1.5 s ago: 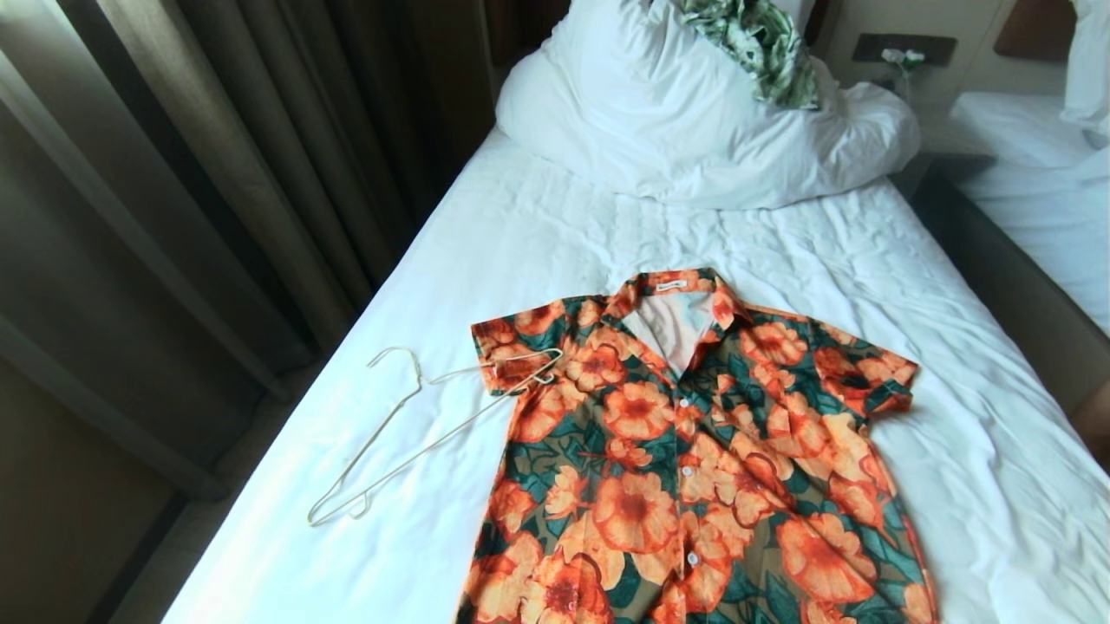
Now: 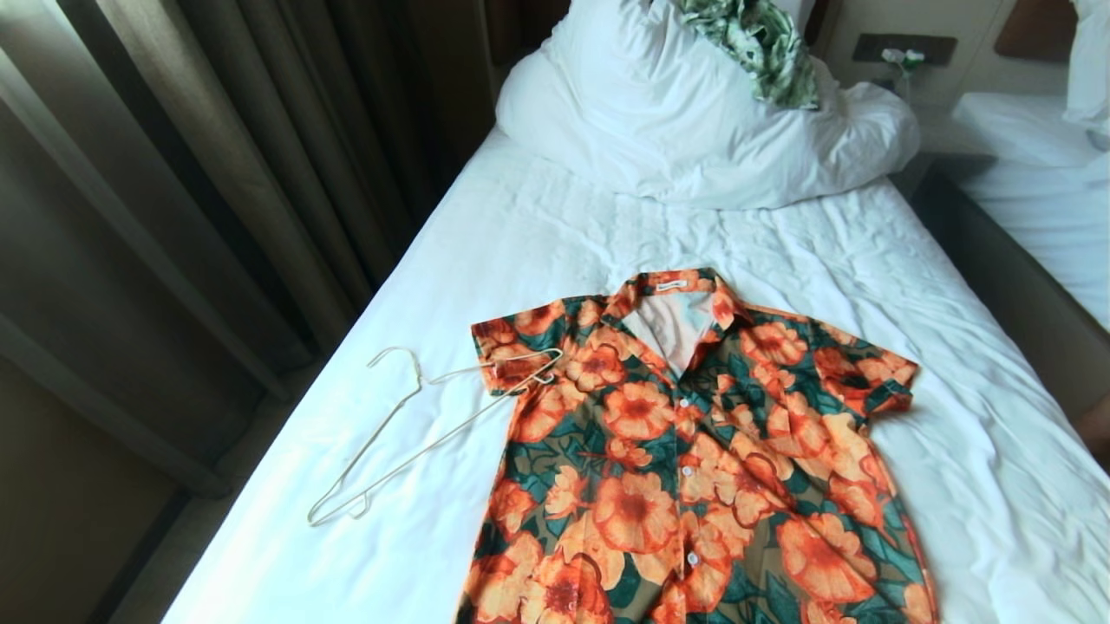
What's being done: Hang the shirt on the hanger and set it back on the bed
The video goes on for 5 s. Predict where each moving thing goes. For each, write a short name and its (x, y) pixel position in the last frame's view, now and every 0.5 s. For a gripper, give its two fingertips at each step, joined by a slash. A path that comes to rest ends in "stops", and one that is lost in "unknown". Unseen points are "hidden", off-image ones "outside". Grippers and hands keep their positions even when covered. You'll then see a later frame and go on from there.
robot's left gripper: outside outside (59, 554)/(60, 554) (204, 446)/(206, 446) (267, 379)/(268, 378) (311, 399)/(312, 399) (332, 413)/(345, 409) (333, 415)/(354, 410) (349, 423)/(372, 417) (389, 426)/(412, 424) (409, 428)/(432, 427)

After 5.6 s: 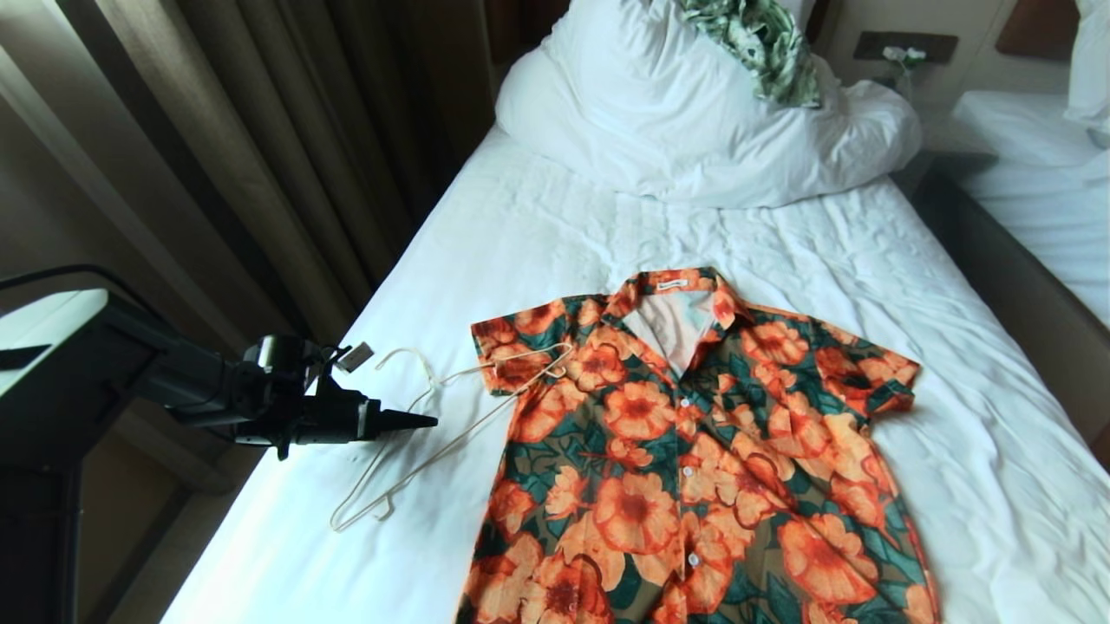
beige wire hanger: (446, 425) (452, 426) (427, 417) (383, 413) (356, 403) (347, 389) (343, 383) (340, 379) (333, 369) (334, 361) (335, 356)
robot's left gripper: (417, 428)/(435, 427) (423, 428)/(423, 428) (402, 413)/(402, 413) (365, 399)/(366, 399) (336, 388)/(336, 388) (336, 375)/(336, 375) (329, 373)/(329, 373) (328, 370)/(328, 370) (312, 358)/(311, 358) (311, 354)/(311, 355) (308, 336)/(307, 336)
robot's right gripper: outside outside outside outside outside outside outside outside outside (1067, 372)/(1069, 373) (912, 330)/(914, 331)

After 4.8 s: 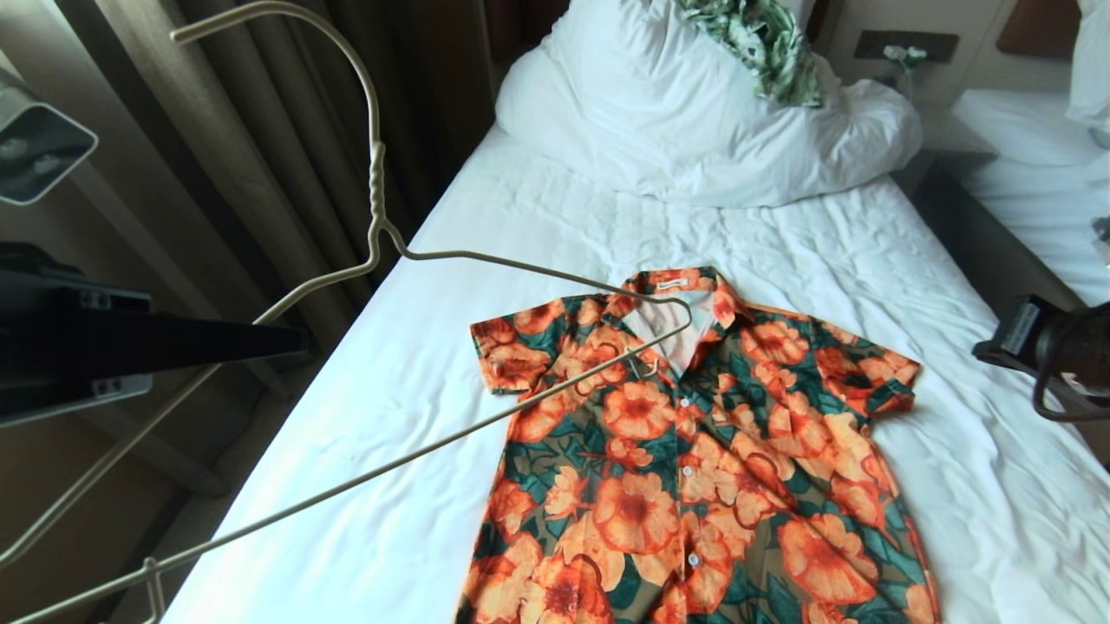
beige wire hanger: (333, 357) (338, 355) (343, 355) (345, 359) (326, 376) (323, 383) (314, 387) (308, 391) (302, 392) (313, 385) (344, 360)
robot's left gripper: (310, 347)/(309, 347) (315, 337)/(313, 337) (326, 341)/(325, 341) (328, 346)/(327, 346) (306, 369)/(305, 369) (301, 381)/(299, 382) (293, 381)/(292, 382) (275, 397)/(273, 398) (277, 393)/(275, 394) (303, 384)/(302, 384) (336, 345)/(336, 345)
robot's right gripper: (974, 352)/(975, 352) (834, 309)/(835, 309) (775, 305)/(778, 307) (727, 303)/(763, 318) (699, 307)/(744, 328) (672, 309)/(723, 321) (683, 316)/(707, 320) (701, 290)/(702, 290) (703, 277)/(704, 278) (713, 245)/(714, 245) (728, 241)/(729, 241)

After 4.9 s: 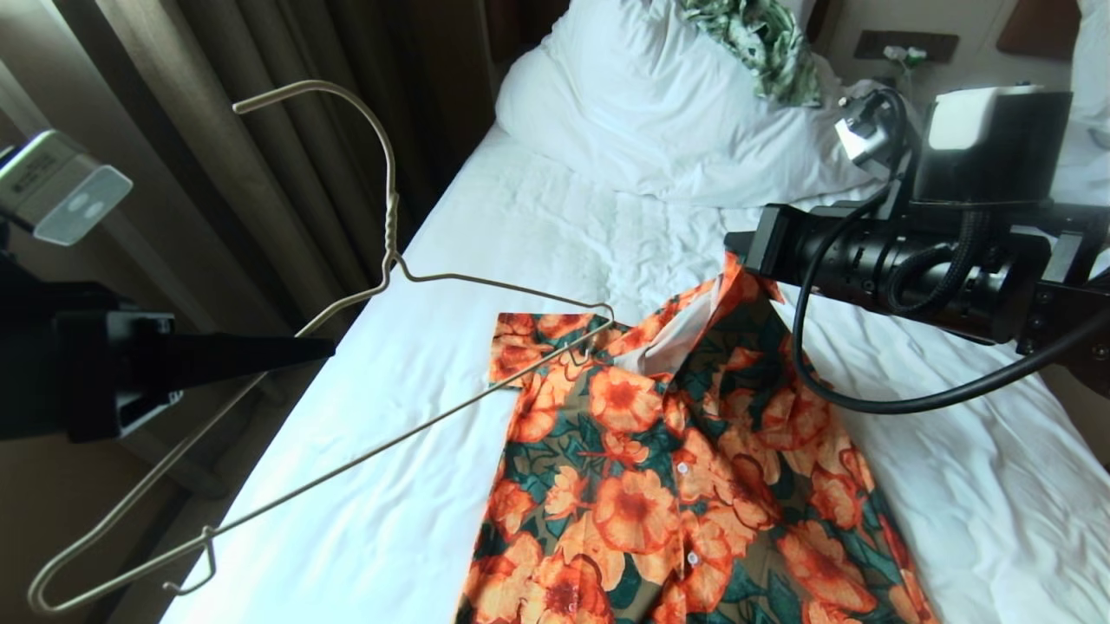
beige wire hanger: (333, 362) (415, 342) (486, 330) (532, 346) (578, 369) (616, 365) (656, 354) (702, 348) (728, 352) (745, 343) (756, 350)
orange floral shirt: (685, 470) (684, 471) (683, 470) (683, 465) (684, 466) (688, 462) (696, 457) (708, 456) (715, 458) (721, 454) (731, 454)
robot's left gripper: (334, 351)/(335, 352) (391, 344)/(391, 345) (478, 324)/(478, 324) (517, 341)/(518, 341) (566, 394)/(568, 395) (611, 356)/(613, 357) (662, 347)/(664, 347) (703, 327)/(705, 328) (731, 321)/(735, 321) (743, 301)/(746, 301) (766, 325)/(769, 325)
robot's right gripper: (728, 239)/(729, 240) (718, 240)/(719, 240) (699, 230)/(701, 230) (682, 210)/(683, 210) (673, 208)/(675, 208) (674, 217)/(675, 217) (724, 188)/(726, 187) (806, 224)/(807, 223) (771, 273)/(773, 272) (744, 293)/(745, 291) (757, 289)/(759, 287)

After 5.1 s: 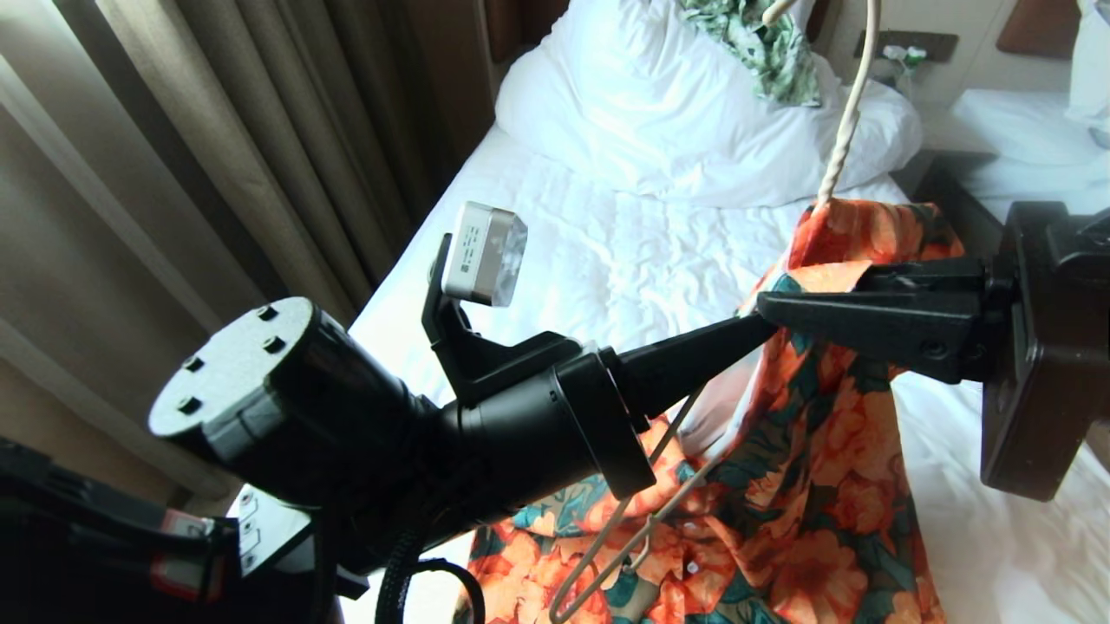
orange floral shirt: (734, 454) (748, 441) (747, 440) (750, 440) (751, 442) (748, 445) (746, 443) (746, 442) (739, 442) (744, 446) (786, 466)
robot's left gripper: (771, 327)/(773, 327) (773, 308)/(776, 308) (757, 298)/(760, 298) (773, 312)/(776, 312) (772, 318)/(775, 318) (763, 328)/(766, 328) (756, 324)/(758, 324) (766, 324)/(769, 325) (760, 316)/(763, 316) (758, 303)/(761, 303) (719, 246)/(720, 245)
robot's right gripper: (758, 309)/(768, 295) (792, 431)/(835, 354) (930, 499)/(945, 418) outside (1008, 211)/(1002, 187) (906, 169)/(895, 117) (902, 220)/(884, 151) (873, 229)/(862, 153) (815, 266)/(806, 187) (828, 316)/(804, 234) (844, 306)/(841, 299)

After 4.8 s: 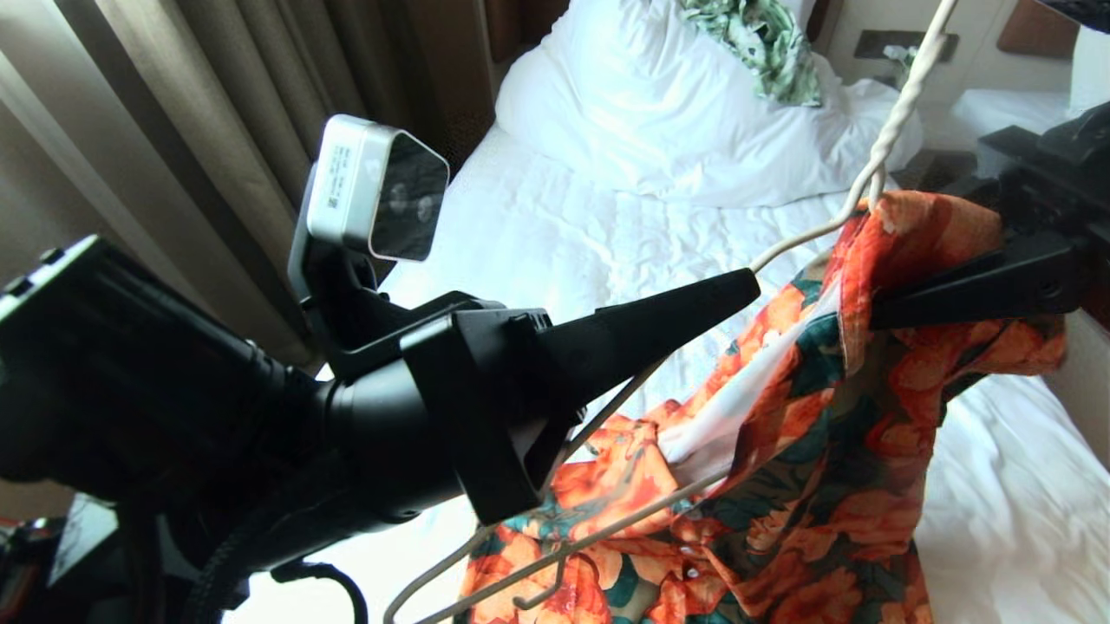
beige wire hanger: (742, 343) (738, 356) (766, 373) (810, 389) (867, 378) (797, 268) (679, 133) (576, 37) (655, 177) (804, 365) (893, 460)
orange floral shirt: (770, 454) (810, 483) (831, 505) (842, 524) (850, 525) (817, 469) (742, 401) (673, 361) (721, 427) (763, 520) (763, 563)
robot's left gripper: (743, 280)/(745, 280) (684, 232)/(685, 231) (624, 201)/(637, 176) (543, 166)/(548, 112) (553, 167)/(554, 166) (514, 156)/(515, 155) (429, 132)/(429, 131) (409, 129)/(409, 128) (400, 128)/(400, 127) (409, 134)/(409, 133) (490, 199)/(491, 198)
robot's right gripper: (842, 324)/(821, 270) (858, 325)/(855, 318) (851, 376)/(846, 368) (893, 401)/(888, 393) (941, 396)/(937, 389) (837, 299)/(837, 294) (739, 120)/(739, 118) outside (696, 149)/(697, 148) (854, 401)/(855, 399) (939, 496)/(941, 494)

